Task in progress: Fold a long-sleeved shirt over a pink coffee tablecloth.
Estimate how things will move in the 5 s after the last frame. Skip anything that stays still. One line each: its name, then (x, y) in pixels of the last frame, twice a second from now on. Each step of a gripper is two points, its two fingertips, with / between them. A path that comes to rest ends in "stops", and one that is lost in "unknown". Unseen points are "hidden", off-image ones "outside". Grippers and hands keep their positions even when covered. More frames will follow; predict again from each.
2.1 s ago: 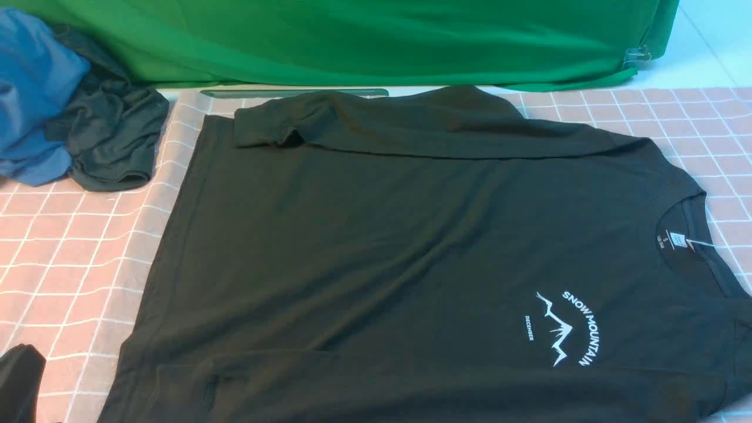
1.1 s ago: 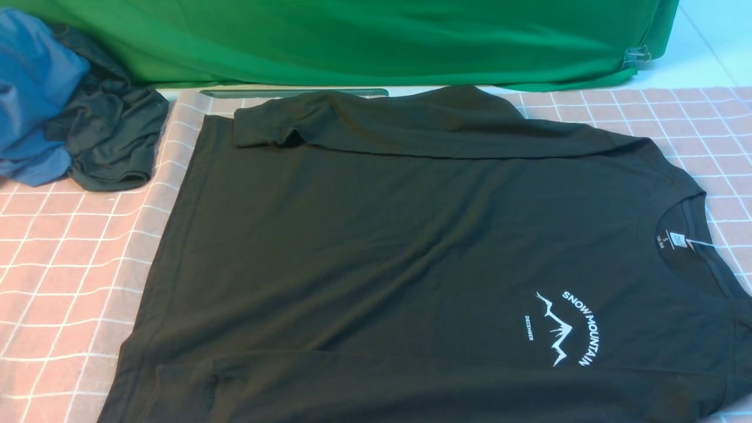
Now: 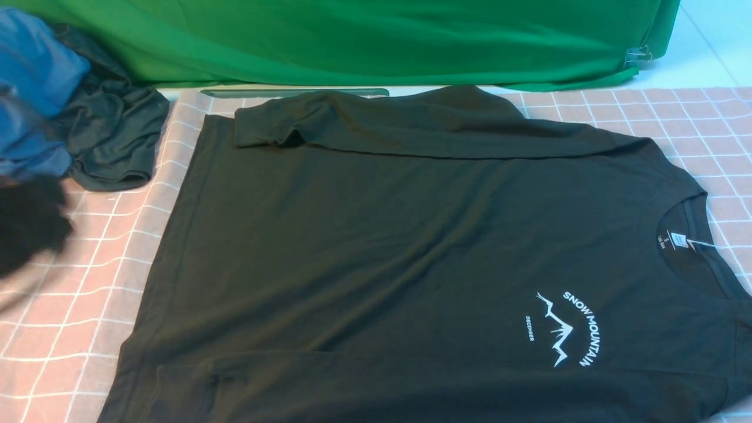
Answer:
black long-sleeved shirt: (425, 275) (425, 275) (425, 275) (425, 275) (425, 274) (422, 271) (417, 268) (413, 266) stops
robot's left gripper: (60, 236)/(61, 236) outside (148, 376)/(172, 372) (156, 376)/(201, 371) (165, 370)/(170, 370) (182, 190)/(188, 190) (211, 140)/(216, 140) (204, 143)/(209, 143) (185, 135)/(212, 136) (408, 299)/(410, 300) (478, 385)/(515, 395)

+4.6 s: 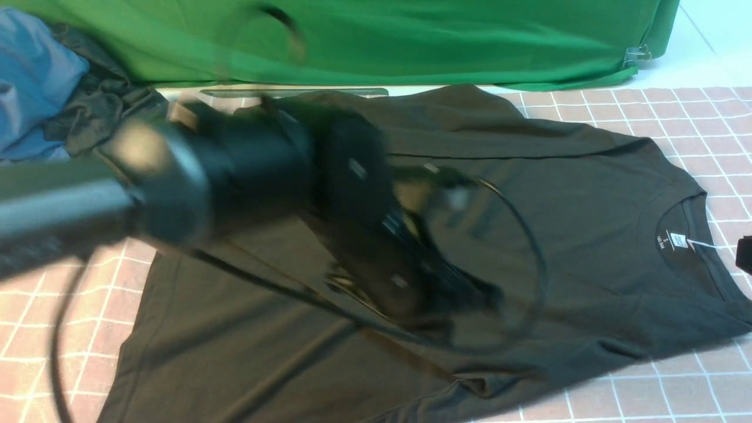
robot's left gripper: (447, 333)/(449, 333) (476, 381)/(520, 394) (475, 388)/(507, 399) (499, 404)/(502, 405) (512, 422)/outside (488, 335)/(512, 339) (224, 121)/(225, 120) (210, 122)/(237, 112) (231, 134)/(259, 125) (249, 133)/(252, 132) (233, 83)/(236, 83)

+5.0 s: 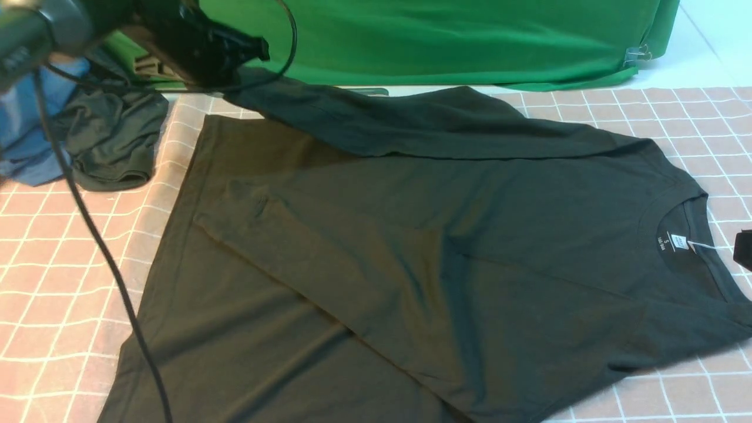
black long-sleeved shirt: (411, 263) (411, 267) (411, 271) (411, 274) (411, 275) (411, 275) (411, 275) (411, 275) (409, 276) stops
robot's left gripper: (233, 83)/(236, 83) (207, 97)/(210, 97) (194, 143)/(197, 142) (184, 216)/(187, 215) (168, 234)/(193, 230) (131, 330)/(153, 325) outside/(143, 418) outside (88, 388)/(91, 386) (70, 390)/(74, 389) (73, 384)/(77, 383)
robot's right gripper: (750, 238)/outside (750, 238)/outside (750, 238)/outside (750, 238)/outside (750, 238)/outside (746, 252)/outside (746, 251)/outside (745, 253)/outside (701, 289)/(720, 285) (603, 365)/(645, 324) (592, 382)/(612, 359)

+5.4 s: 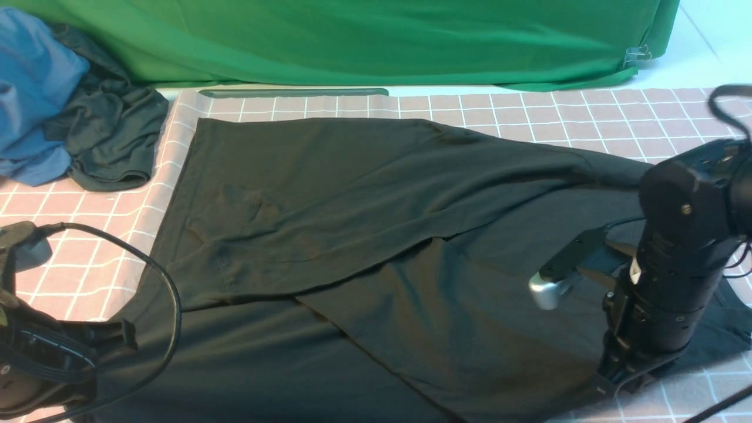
black long-sleeved shirt: (408, 281) (411, 284) (413, 285) (414, 286) (414, 286) (414, 286) (417, 271) (425, 243) (433, 219) (435, 214) (437, 211)
robot's left gripper: (73, 384)/(77, 383) (71, 388)/(75, 387) (74, 385)/(78, 384) (81, 380)/(85, 378) (83, 378)/(87, 377) (91, 379)/(95, 378) (108, 343)/(112, 342) (152, 213)/(155, 211) (182, 130)/(184, 128) (193, 149)/(195, 148) (190, 153)/(193, 152)
robot's right gripper: (621, 382)/(624, 379) (626, 386)/(636, 376) outside/(667, 409) outside/(667, 392) outside/(567, 393) outside/(558, 390) (559, 403)/(561, 397) (576, 260)/(580, 255) (549, 204)/(553, 201) (517, 187)/(546, 168) (469, 198)/(493, 178)

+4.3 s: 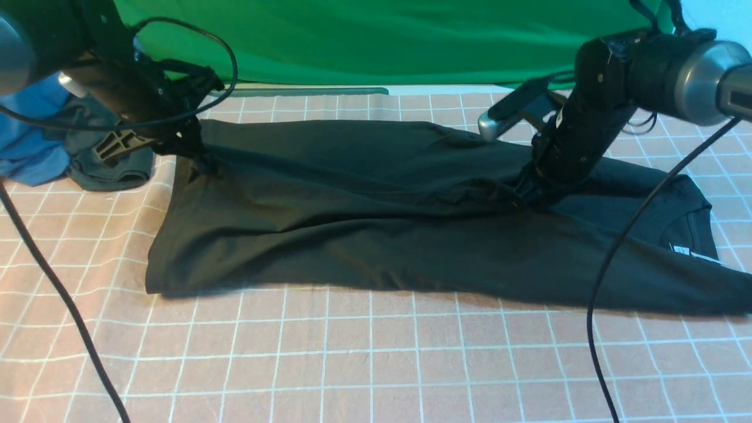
black long-sleeved shirt: (435, 215) (436, 212) (438, 209) (439, 206) (441, 203) (443, 200) (444, 197) (446, 194) (447, 191) stops
robot's left gripper: (195, 150)/(197, 148) (191, 153)/(193, 152) (191, 151)/(193, 150) (176, 92)/(178, 91) (185, 84)/(187, 82) (167, 81)/(192, 64) (256, 156)/(257, 156) (263, 205)/(264, 205) (263, 205)/(264, 205) (263, 208)/(264, 208) (256, 209)/(257, 209)
robot's right gripper: (527, 200)/(544, 187) (475, 197)/(502, 175) (480, 187)/(484, 184) (483, 108)/(487, 105) (469, 100)/(474, 97) (493, 93)/(523, 77) (670, 162)/(675, 162) (639, 222)/(677, 222) (630, 227)/(636, 227) (687, 164)/(692, 163) (673, 146)/(708, 141)

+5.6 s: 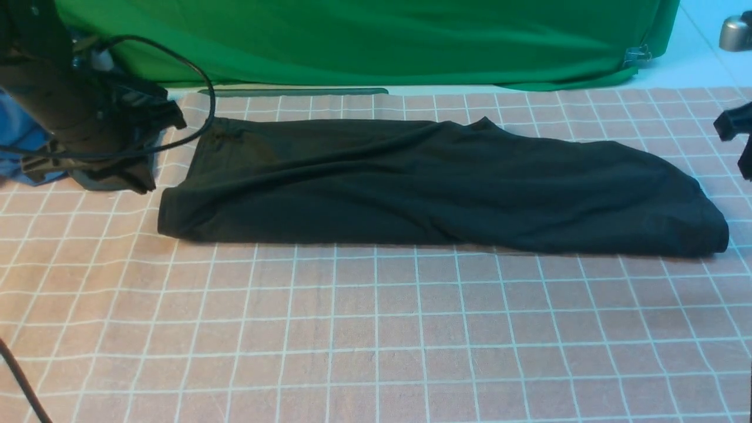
robot's left gripper: (145, 181)/(147, 181) (173, 108)/(209, 93) (205, 136)/(222, 130) (200, 82)/(201, 82) (198, 105)/(215, 100) (210, 134)/(232, 127) (213, 109)/(215, 109) (194, 76)/(198, 75) (162, 109)/(176, 105) (146, 173)/(152, 172) (142, 223)/(189, 212)
robot's right gripper: (750, 166)/outside (723, 178)/(727, 178) (721, 177)/(727, 177) (720, 176)/(727, 176) (716, 175)/(725, 175) (713, 173)/(722, 174) (712, 173)/(723, 173) (711, 171)/(723, 171) (711, 179)/(725, 179) (711, 181)/(726, 181) (709, 175)/(726, 175)

